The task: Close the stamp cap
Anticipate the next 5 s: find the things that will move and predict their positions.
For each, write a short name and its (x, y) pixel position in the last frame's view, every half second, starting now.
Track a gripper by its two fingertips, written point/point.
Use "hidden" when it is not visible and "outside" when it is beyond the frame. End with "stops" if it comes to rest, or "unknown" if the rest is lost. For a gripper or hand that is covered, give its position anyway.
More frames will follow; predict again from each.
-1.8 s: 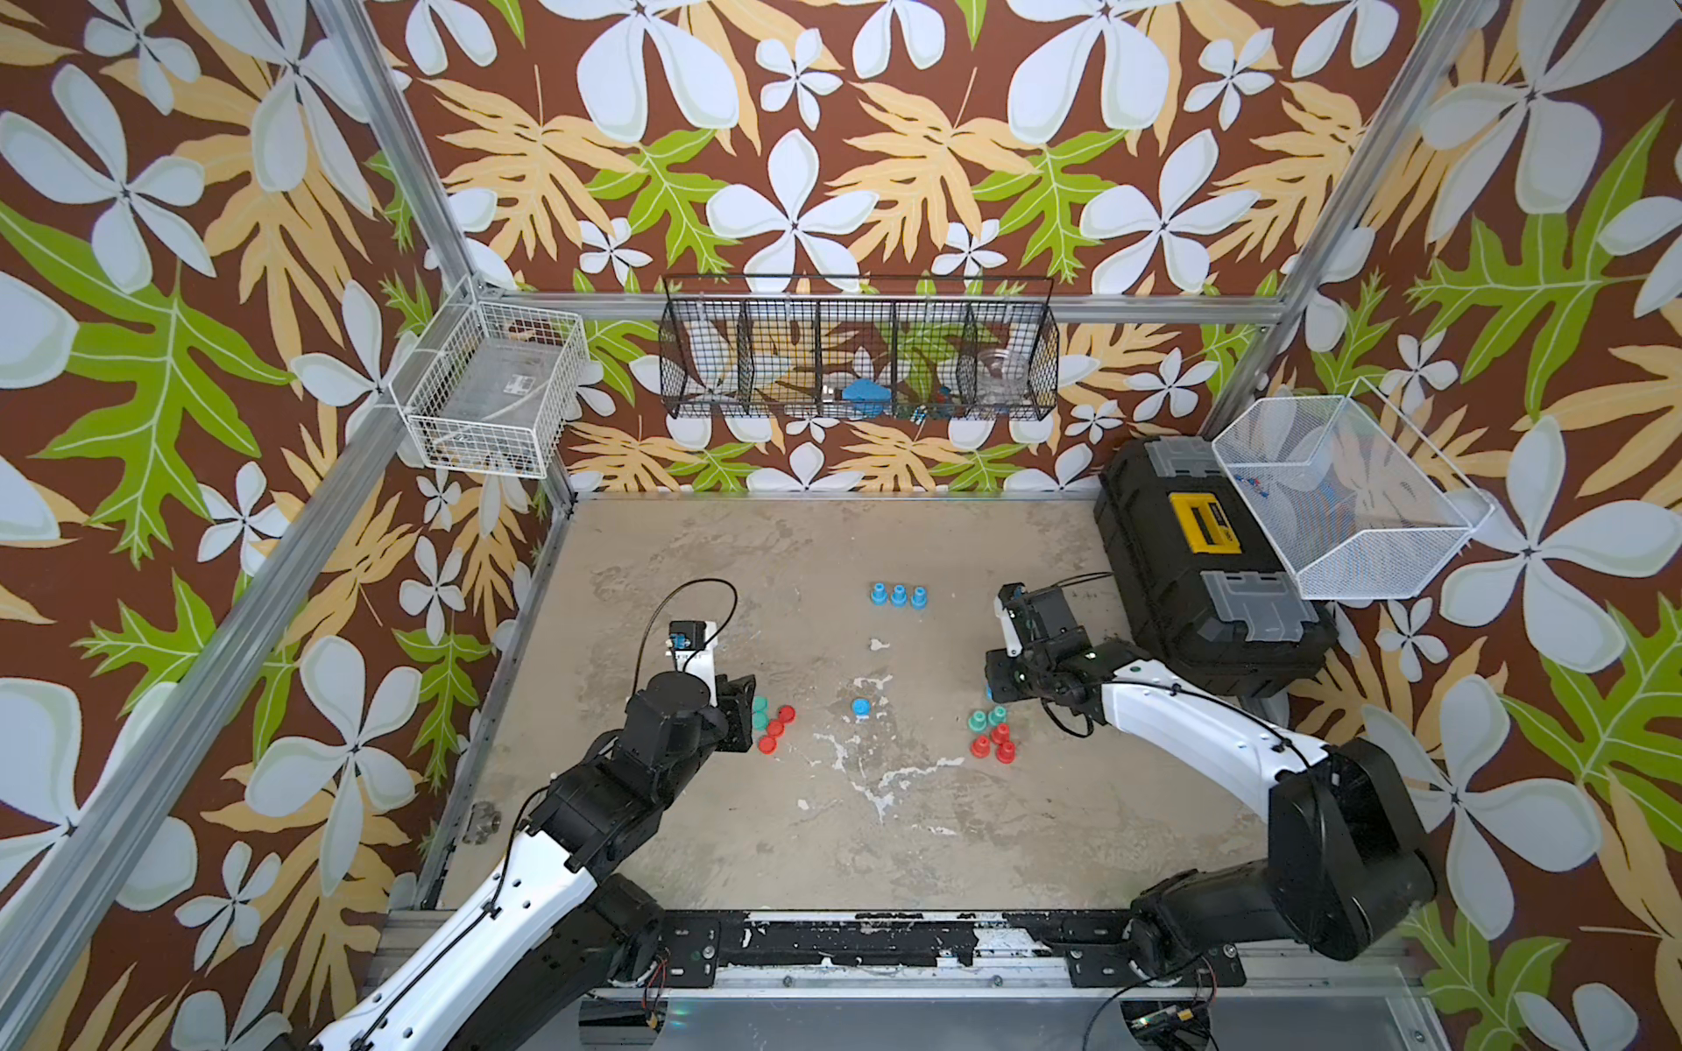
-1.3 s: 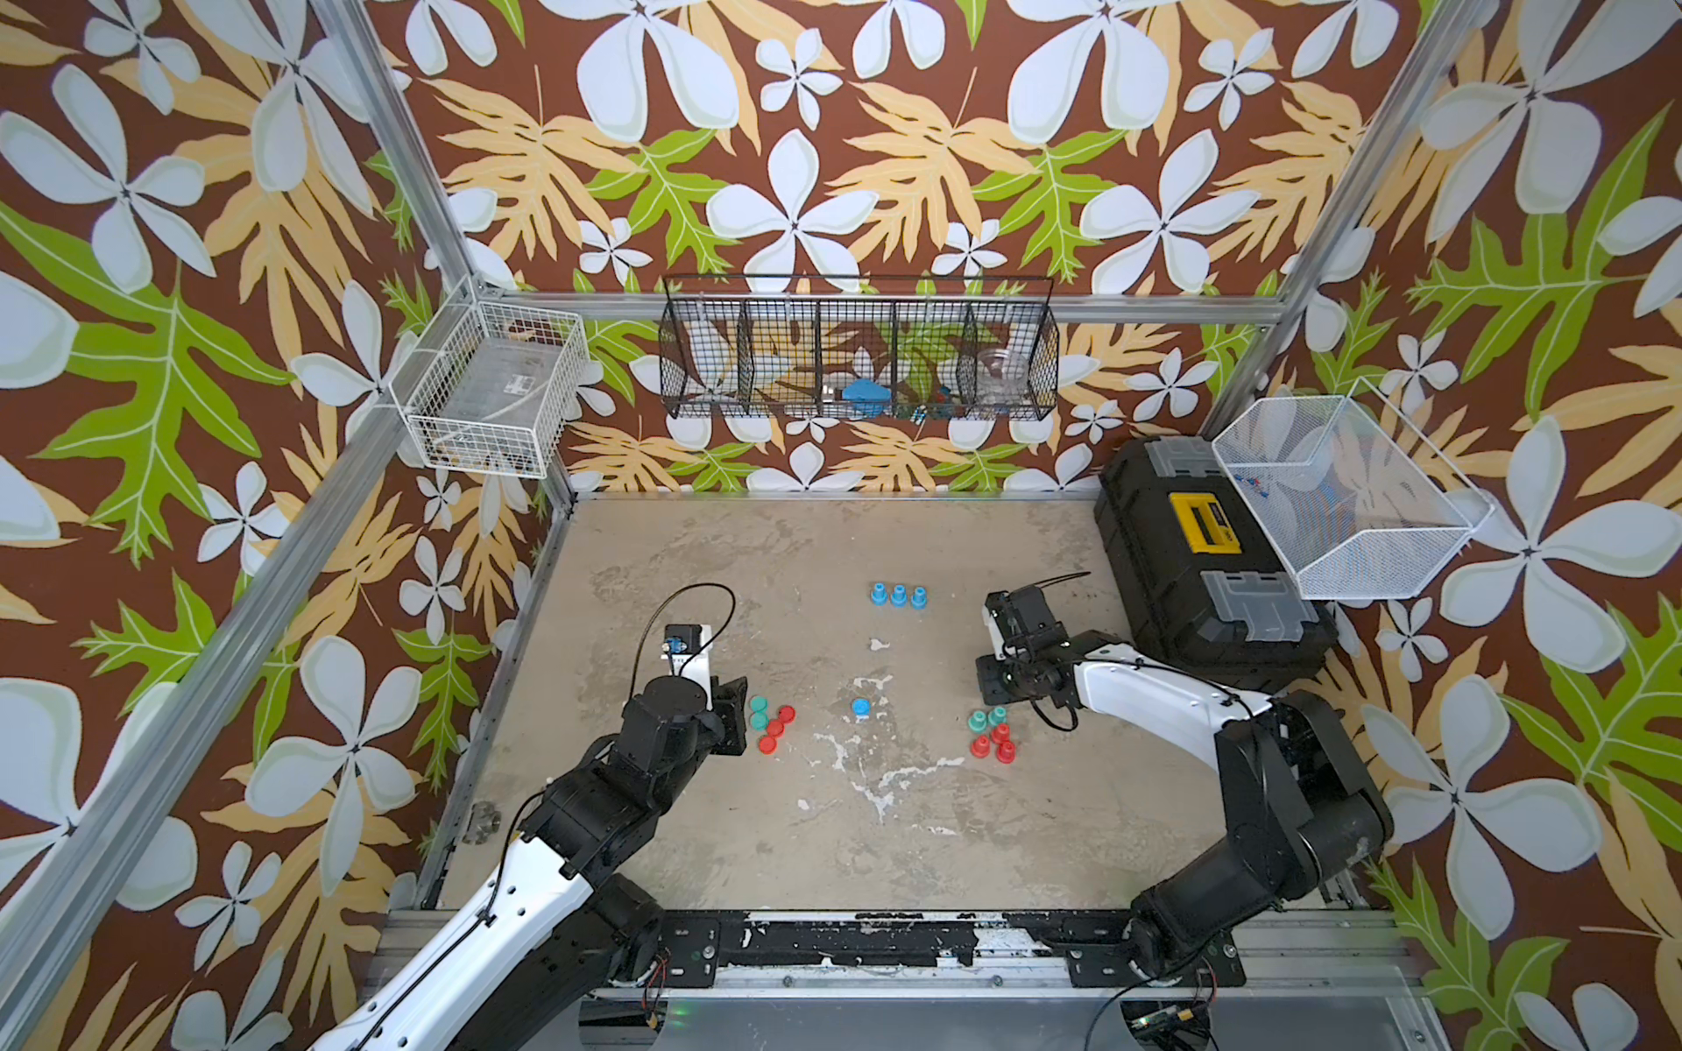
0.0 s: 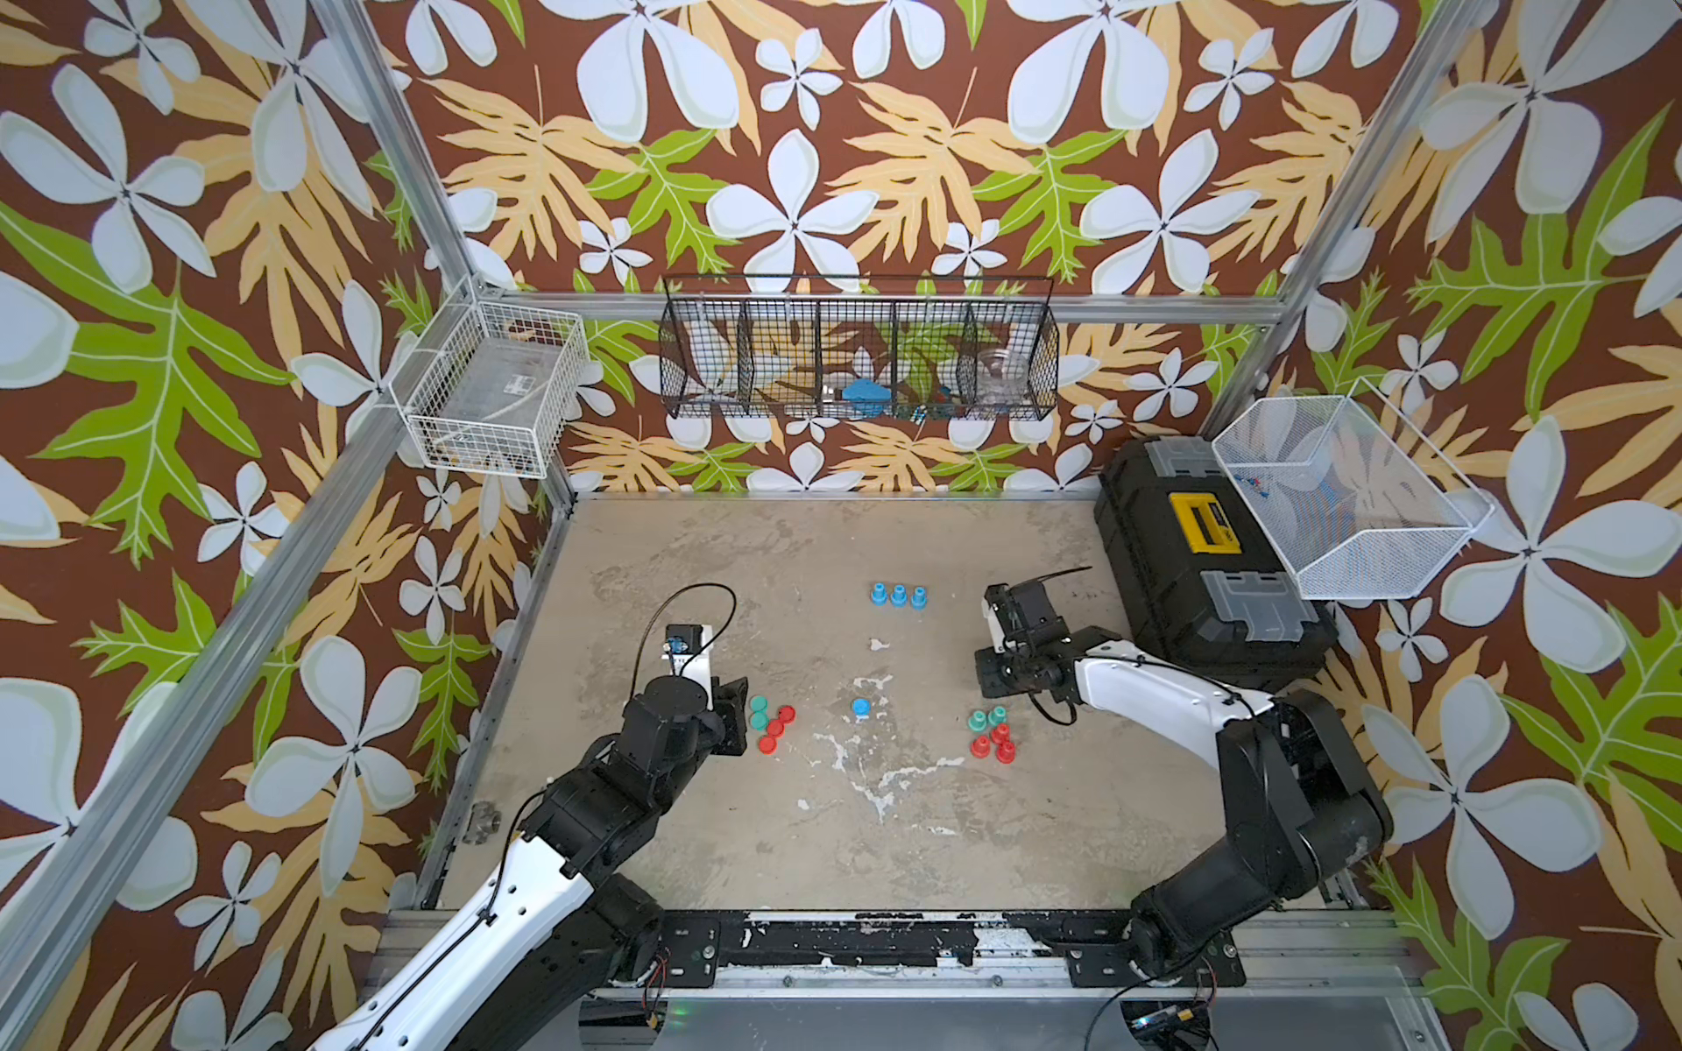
robot's right gripper: (986, 673)/(996, 671) (915, 666)/(925, 662) (861, 695)/(871, 690) (855, 702)/(865, 696) (854, 703)/(863, 697) (854, 704)/(863, 699) (855, 704)/(865, 699) (856, 704)/(865, 698) (913, 627)/(923, 623) (942, 600)/(952, 598) (931, 597)/(940, 594)

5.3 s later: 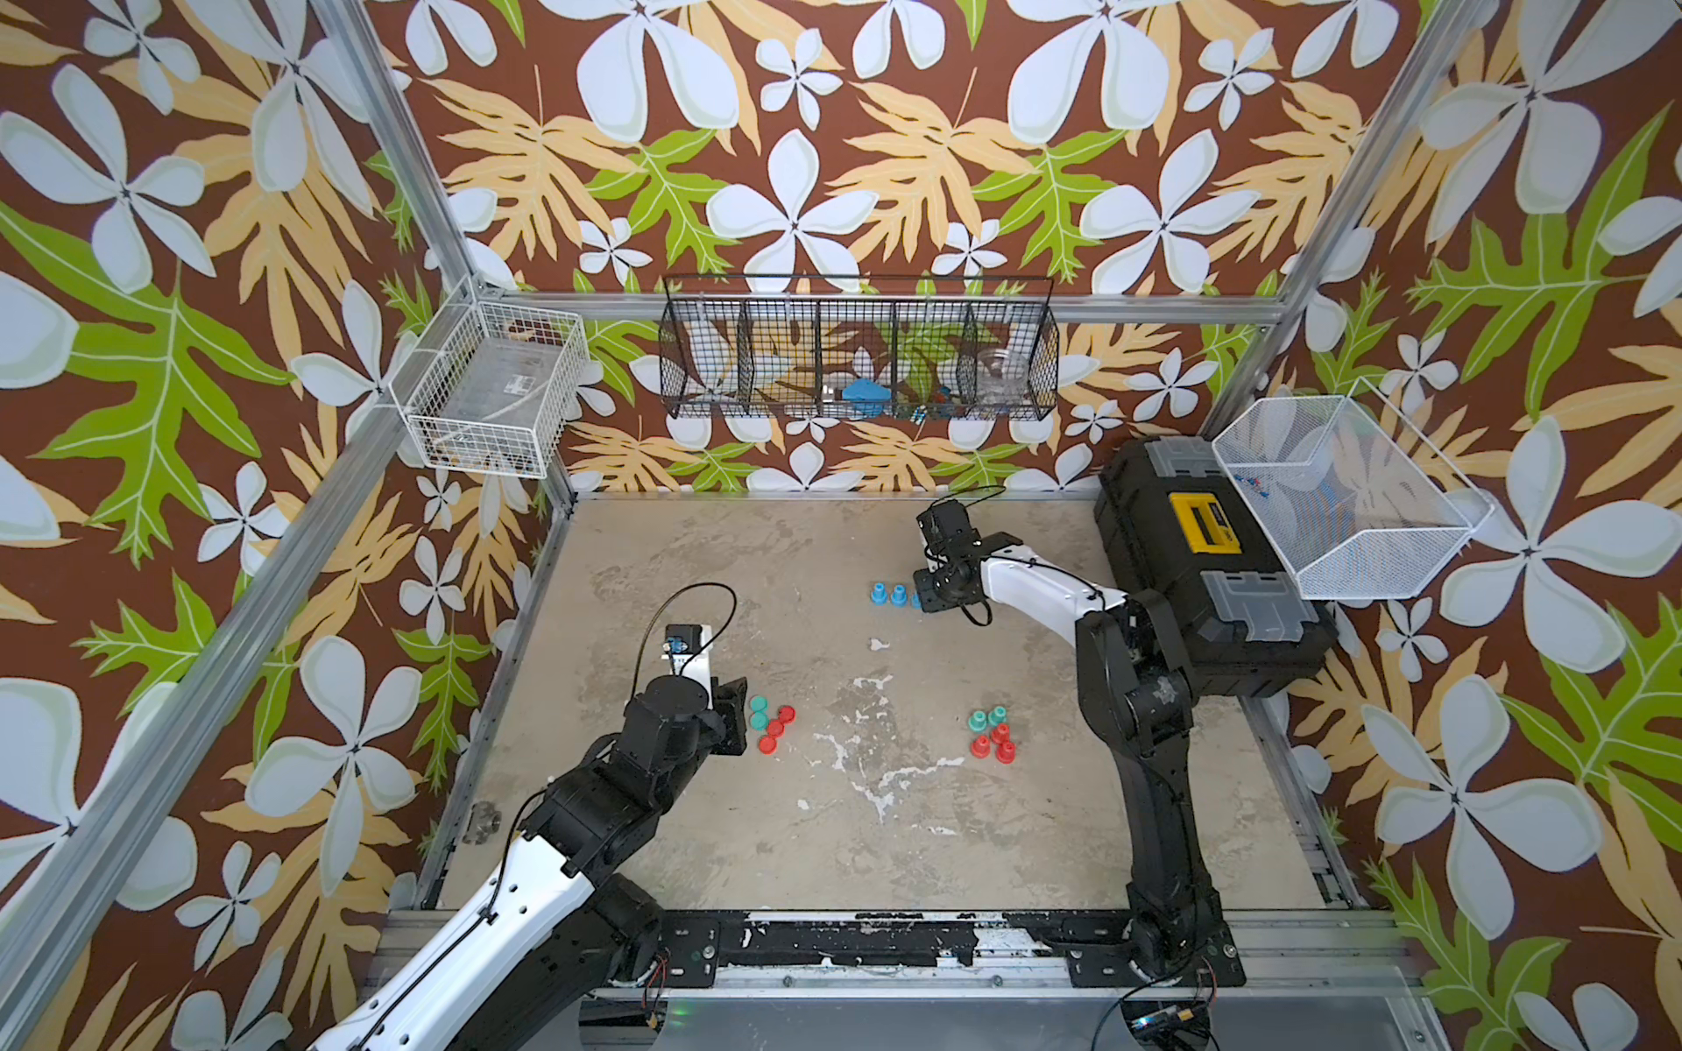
robot's left gripper: (718, 682)/(745, 683) (718, 682)/(745, 683) (717, 682)/(745, 682) (720, 683)/(747, 683) (744, 686)/(770, 684) (767, 710)/(793, 708) (779, 719)/(804, 717) (789, 711)/(813, 708) (790, 712)/(814, 710) (838, 717)/(862, 718) (869, 722)/(893, 725)
robot's right gripper: (933, 595)/(942, 592) (934, 598)/(944, 596) (932, 595)/(951, 590) (955, 629)/(976, 623) (999, 672)/(1022, 666) (1012, 699)/(1035, 694) stops

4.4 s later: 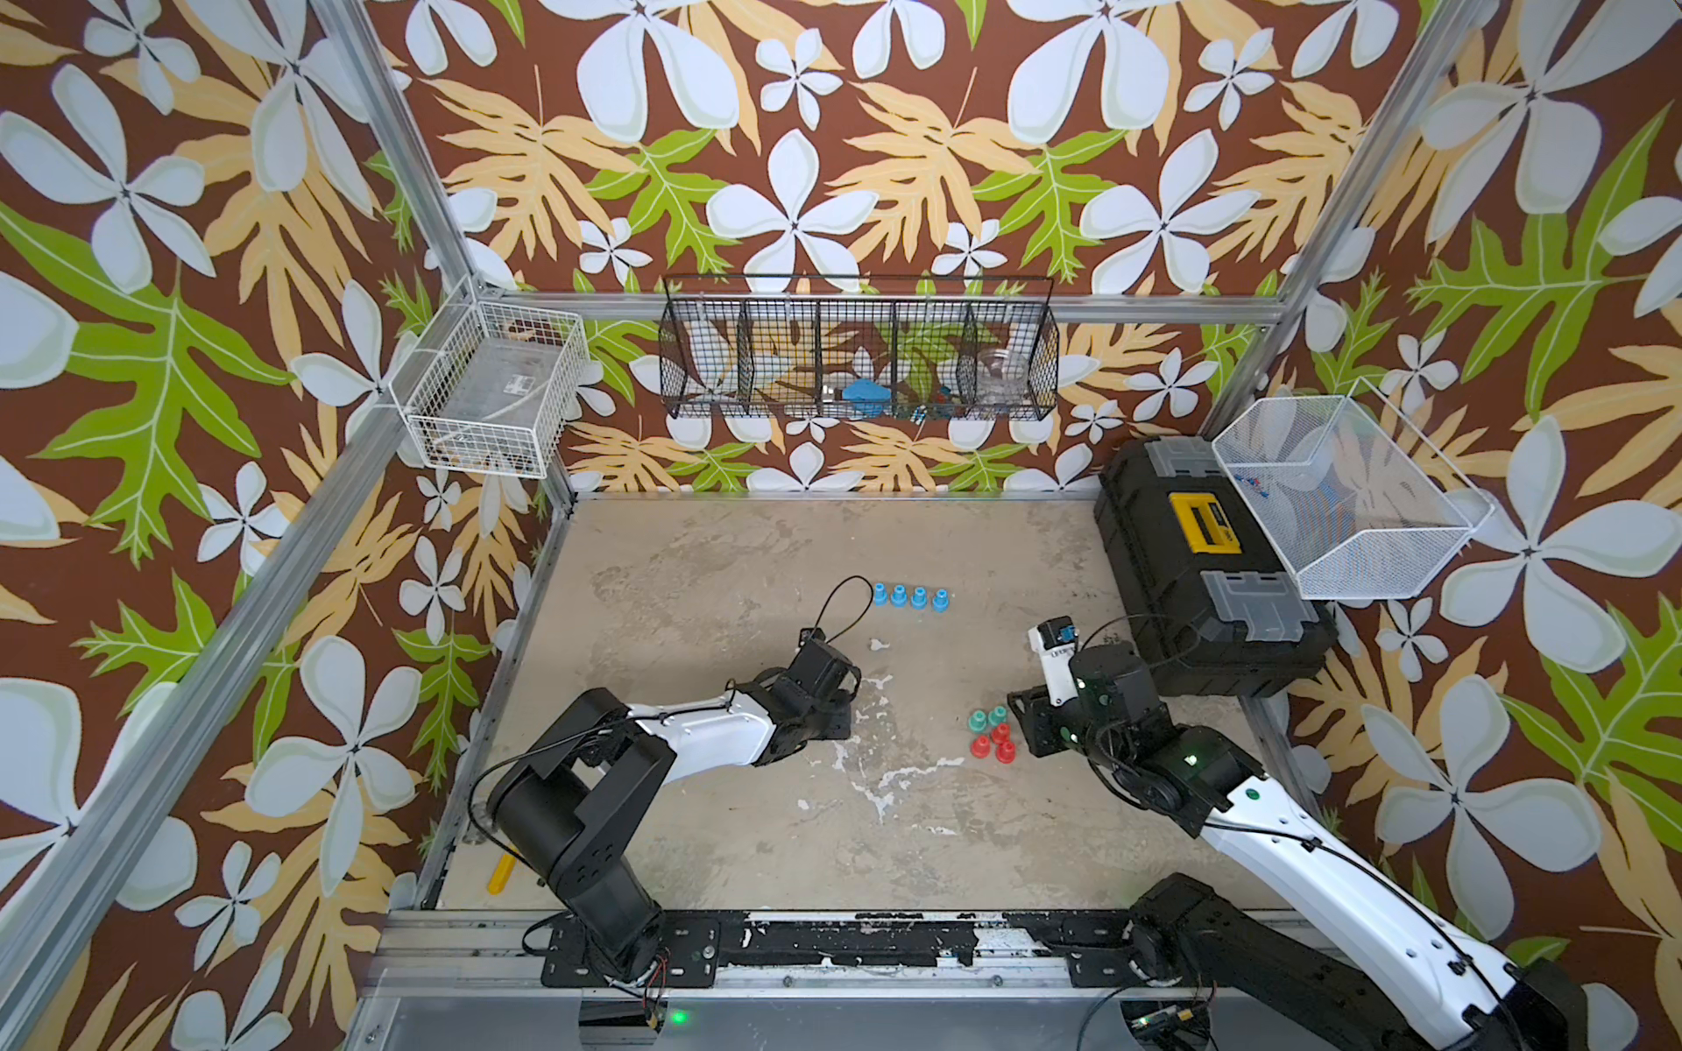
robot's left gripper: (822, 713)/(846, 713) (870, 722)/(894, 725) (850, 691)/(875, 694) (724, 664)/(750, 661) (720, 683)/(746, 681) stops
robot's right gripper: (1008, 699)/(1031, 694) (1009, 698)/(1031, 693) (1004, 704)/(1027, 698) (976, 725)/(997, 718) (981, 750)/(1002, 743) (977, 746)/(997, 740) (971, 743)/(989, 738) (973, 745)/(987, 740) (968, 736)/(977, 733) (883, 710)/(892, 705) (850, 719)/(858, 713)

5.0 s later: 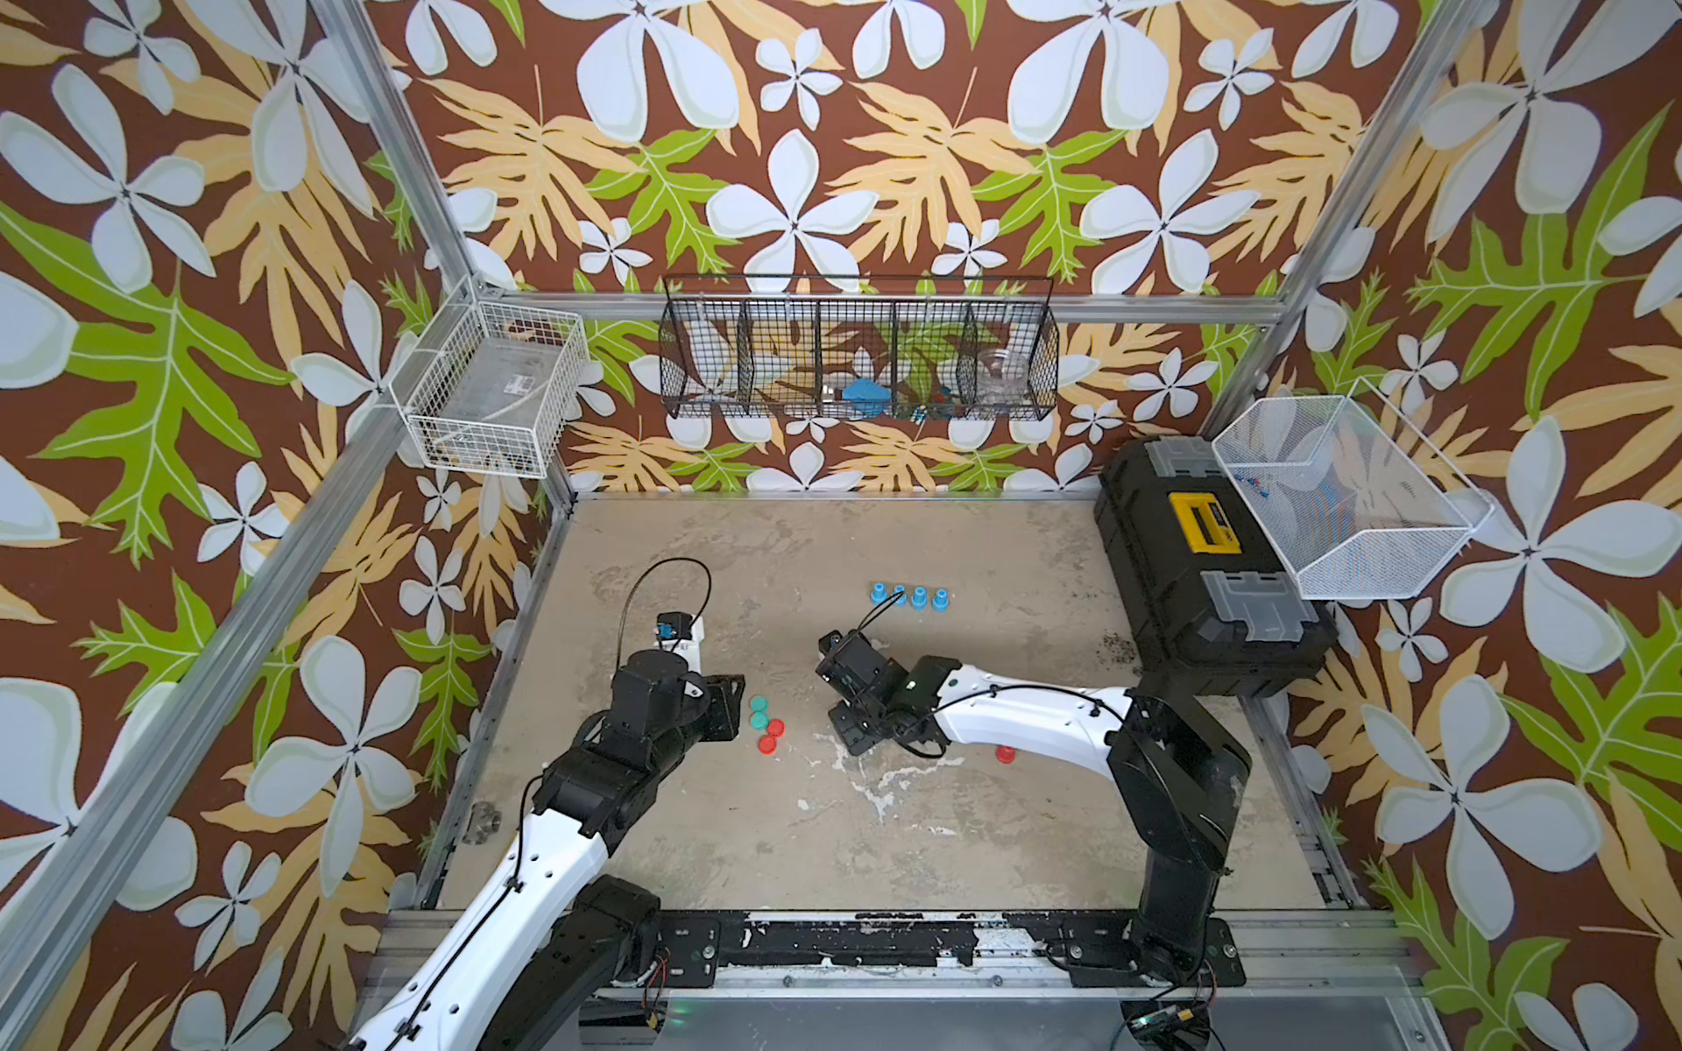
robot's right gripper: (850, 719)/(858, 713) (849, 720)/(857, 714) (854, 721)/(862, 715) (853, 723)/(861, 718) (849, 716)/(857, 711) (939, 624)/(948, 622) (966, 595)/(974, 594) (958, 596)/(966, 595) (957, 597)/(967, 595) (955, 594)/(969, 591) (960, 582)/(977, 578)

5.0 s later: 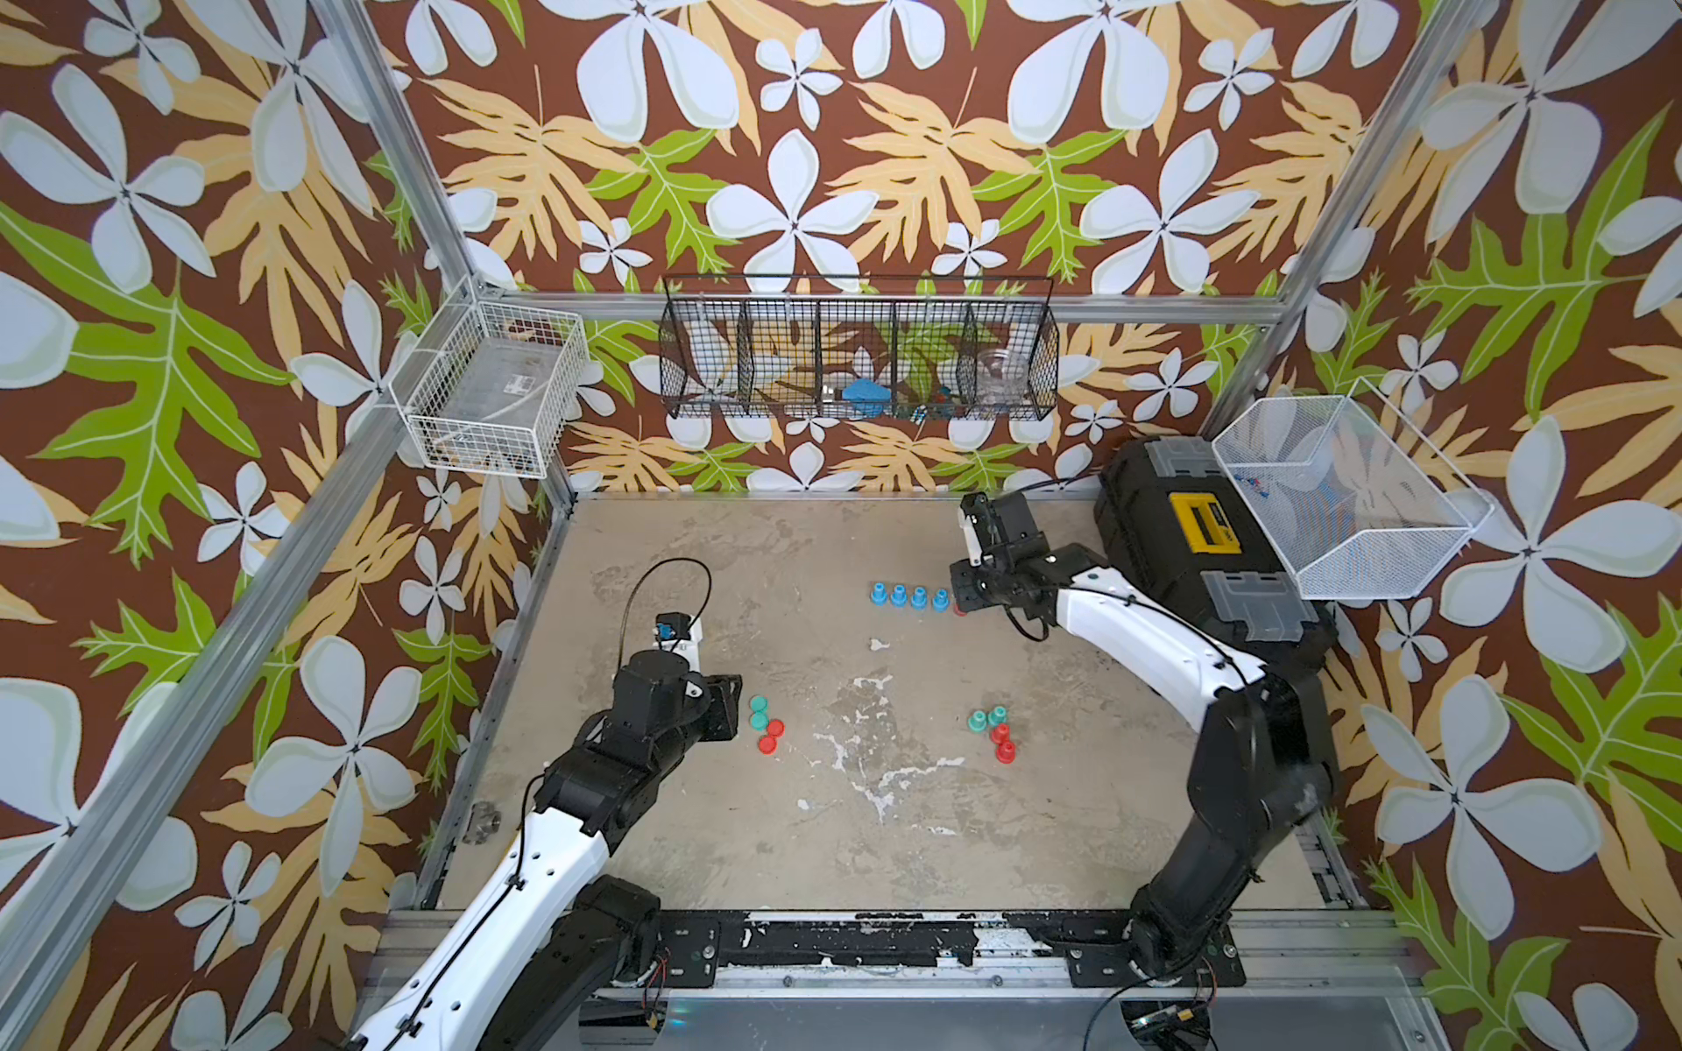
red stamp cap: (775, 728) hidden hidden hidden hidden hidden hidden hidden (878, 744) stops
robot's left gripper: (714, 682)/(740, 680) (745, 689)/(770, 686) (782, 718)/(806, 716) (781, 728)/(805, 725) (783, 727)/(807, 725) (869, 741)/(893, 744) (884, 736)/(908, 740) (865, 726)/(890, 729) (841, 722)/(867, 725) (826, 724)/(852, 726) (820, 723)/(846, 725)
robot's right gripper: (960, 582)/(977, 578) (988, 685)/(1008, 680) (999, 709)/(1021, 703) (999, 713)/(1021, 707) (1000, 713)/(1022, 707) (1001, 713)/(1023, 707) (1002, 720)/(1024, 715) (998, 730)/(1020, 724) (992, 730)/(1012, 724) stops

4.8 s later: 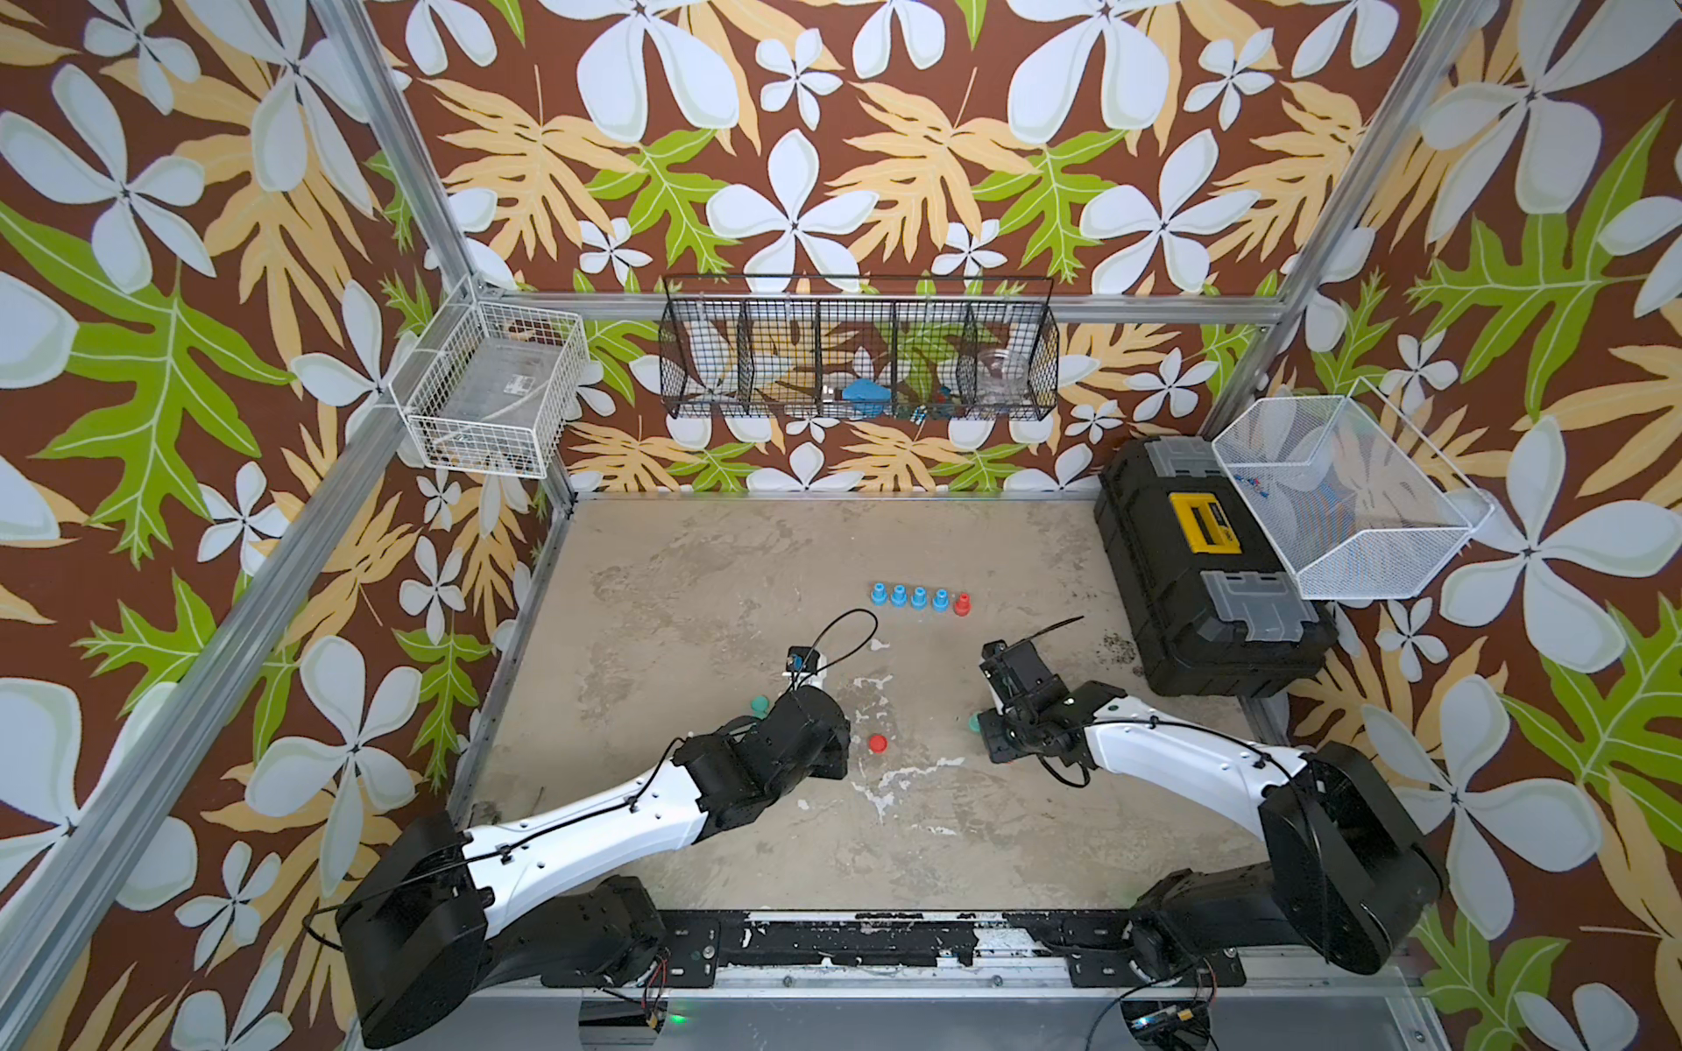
robot's left gripper: (822, 724)/(848, 727) (803, 714)/(829, 715) (735, 674)/(762, 672) (721, 688)/(749, 688) stops
robot's right gripper: (994, 733)/(1007, 729) (994, 714)/(1005, 711) (943, 690)/(953, 686) (883, 726)/(892, 720) (869, 735)/(878, 728) (863, 734)/(872, 728) (861, 731)/(870, 725) (863, 725)/(873, 719) (875, 727)/(885, 721) stops

